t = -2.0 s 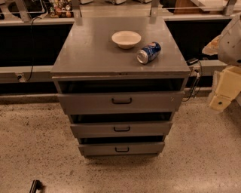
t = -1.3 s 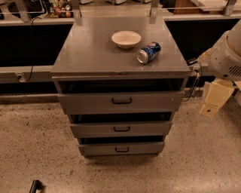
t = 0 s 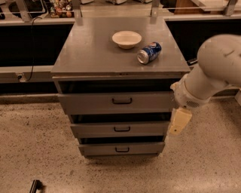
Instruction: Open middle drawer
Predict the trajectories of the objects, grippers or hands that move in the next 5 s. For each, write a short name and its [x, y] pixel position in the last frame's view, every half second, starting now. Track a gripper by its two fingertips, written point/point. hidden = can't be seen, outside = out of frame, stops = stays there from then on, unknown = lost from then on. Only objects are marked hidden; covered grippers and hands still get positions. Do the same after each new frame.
robot gripper: [171, 87]/[172, 135] [170, 96]/[169, 142] [168, 105]/[166, 150] [159, 110]/[157, 153] [150, 115]/[148, 155] [143, 119]/[141, 156] [139, 122]/[138, 156] [141, 121]/[140, 154] [144, 119]/[142, 151] [147, 116]/[144, 148] [147, 118]/[144, 144]

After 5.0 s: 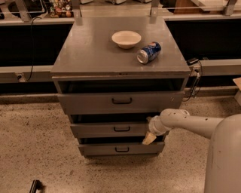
gray drawer with black handle: [121, 127] [121, 128] [121, 131] [122, 134] [122, 136] [122, 136] [122, 136] [122, 136] [123, 139] [123, 142] [123, 144]
robot gripper: [147, 118]/[144, 144] [146, 119]/[143, 138] [144, 125]/[143, 141] [143, 130]/[143, 149] [144, 126]/[147, 158] [148, 128]/[153, 164] [145, 128]/[151, 164] [144, 134]/[150, 163] [145, 142]/[149, 163] [146, 152]/[149, 163] [147, 150]/[152, 166]

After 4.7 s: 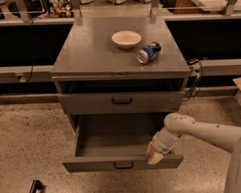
gray drawer with black handle: [123, 144] [123, 144] [123, 145] [123, 146] [123, 146] [123, 146] [123, 146] [123, 146] [123, 146] [123, 147] [124, 150]
robot gripper: [147, 155]/[149, 163] [146, 147]/[154, 167] [146, 139]/[158, 171] [145, 135]/[158, 169] [144, 139]/[150, 157] [143, 142]/[147, 152] [142, 144]/[143, 147] [138, 143]/[139, 146] [137, 149]/[139, 152] [137, 157]/[139, 160] [137, 164]/[139, 167]

